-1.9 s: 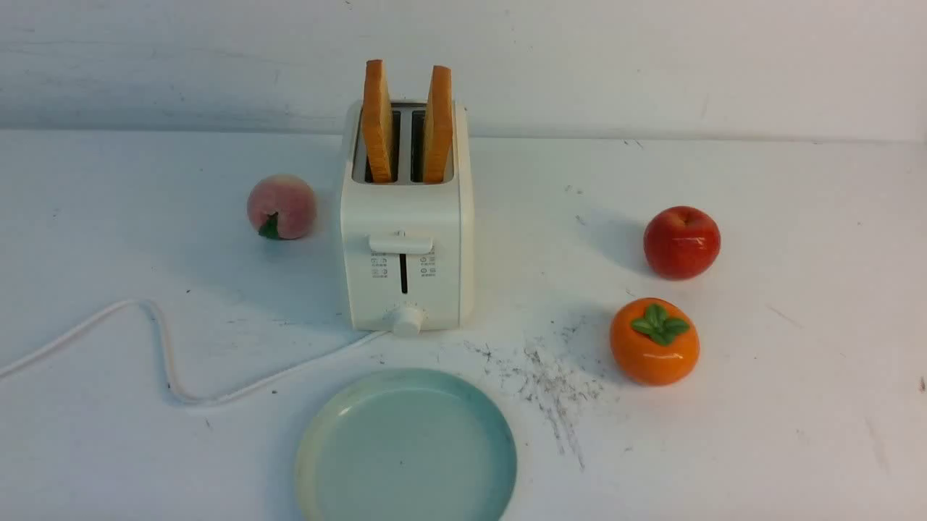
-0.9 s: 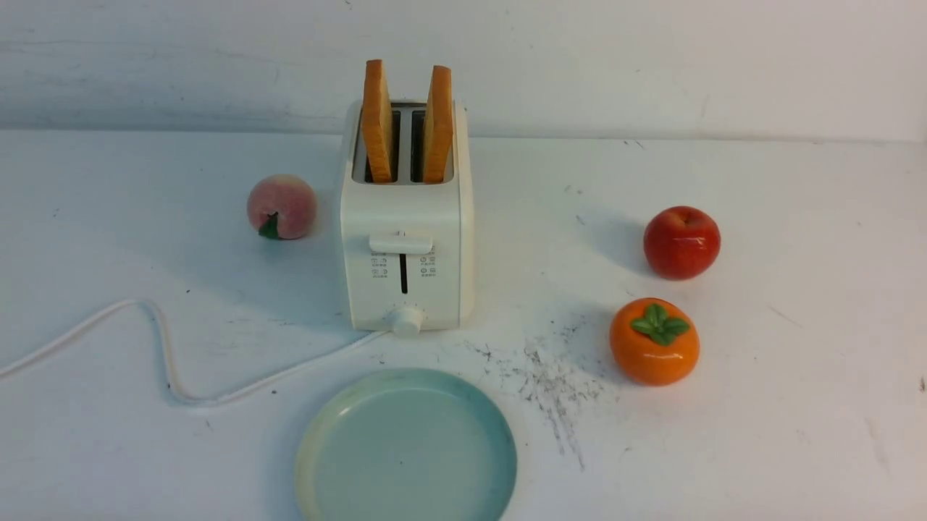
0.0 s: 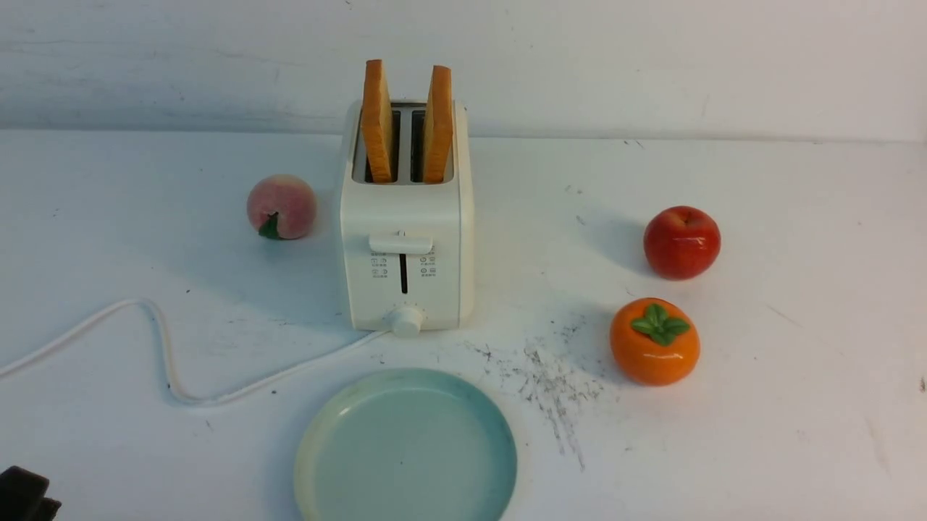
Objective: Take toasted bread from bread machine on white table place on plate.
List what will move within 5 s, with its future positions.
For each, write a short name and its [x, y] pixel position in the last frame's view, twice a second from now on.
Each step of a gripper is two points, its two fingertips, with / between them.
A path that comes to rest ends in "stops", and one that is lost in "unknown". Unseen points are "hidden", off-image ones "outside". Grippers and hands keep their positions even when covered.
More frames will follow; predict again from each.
slice of toasted bread: [378, 127] [378, 127] [378, 127] [378, 127] [378, 127] [379, 127] [383, 127] [385, 127] hidden hidden [360, 332]
robot's left gripper: [28, 514]/[28, 490] [29, 503]/[16, 477] outside [188, 328]/[188, 328] [299, 206]/[301, 204] [344, 133]/[376, 108] [372, 134]/[409, 123] [370, 135]/[400, 131] [363, 59]/[374, 57] outside [324, 387]/[337, 384]
robot's right gripper: outside outside outside outside outside outside [744, 508]/[747, 507] stops

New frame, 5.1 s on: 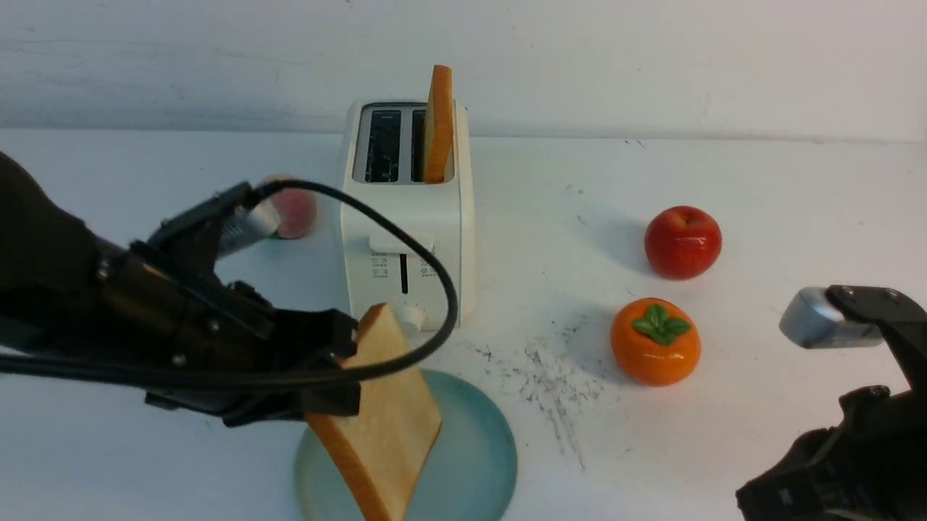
slice of toasted bread: [374, 414] [446, 424] [448, 426] [432, 448] stops
slice of toasted bread: [437, 129] [437, 129] [437, 129] [437, 129] [437, 129] [437, 129] [437, 129] [437, 129] [433, 128] [489, 87] [665, 126]
light green plate: [406, 454] [422, 453] [427, 450] stops
robot's left gripper: [339, 406]/[352, 403] [415, 413]/[424, 408] [408, 418]/[420, 412] [340, 456]/[394, 445] [293, 376]/[328, 377] [196, 300]/[196, 300] [170, 292]/[170, 292] stops
robot's right gripper: [740, 508]/[749, 505] [740, 508]/[749, 505] [739, 508]/[749, 505] [739, 510]/[750, 506] [725, 470]/[735, 467] [641, 298]/[643, 298] [474, 178]/[484, 176] [410, 140]/[463, 135] [417, 146]/[452, 138] [482, 45]/[498, 40] [752, 61]/[773, 53]

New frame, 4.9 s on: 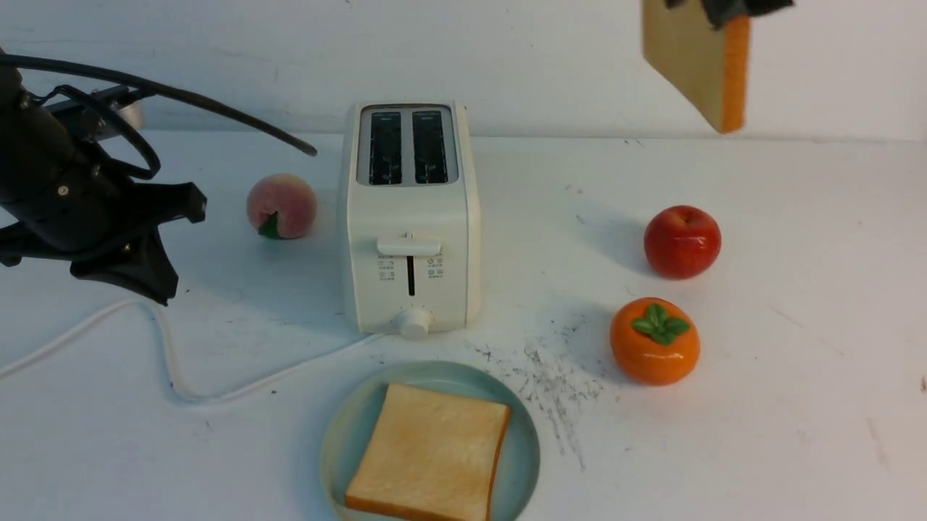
slice of toasted bread: [695, 48] [542, 440] [490, 441] [438, 441] [422, 436] [433, 440] stops
robot's left gripper: [169, 289]/[170, 289] [169, 289]/[171, 289] [172, 289]/[175, 288] [171, 289]/[175, 288] [171, 289]/[176, 288] [170, 289]/[177, 288] [170, 291]/[176, 289] [172, 292]/[180, 290] [182, 296]/[191, 294] [183, 300]/[191, 298] [175, 303]/[186, 300]
robot's right gripper: [723, 14]/[744, 5] [571, 430]/[583, 424] [452, 429]/[461, 426] [455, 436]/[465, 432] [477, 422]/[490, 414] [466, 406]/[511, 381] [501, 322]/[537, 290] [900, 173]/[900, 173] outside outside outside

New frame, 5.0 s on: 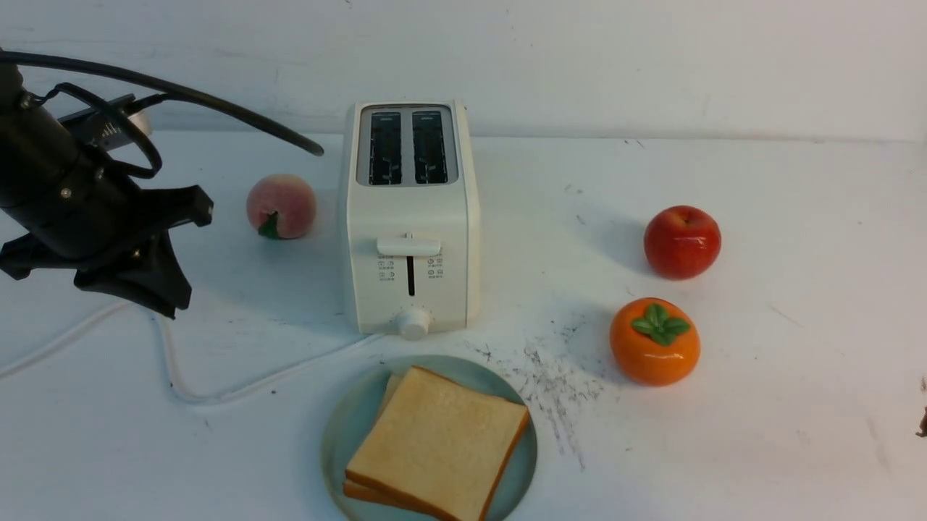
robot's left gripper: [175, 303]/[186, 300] [174, 303]/[187, 299] [173, 303]/[188, 299] [174, 305]/[186, 302] [145, 260]/[145, 260] outside outside outside outside outside outside

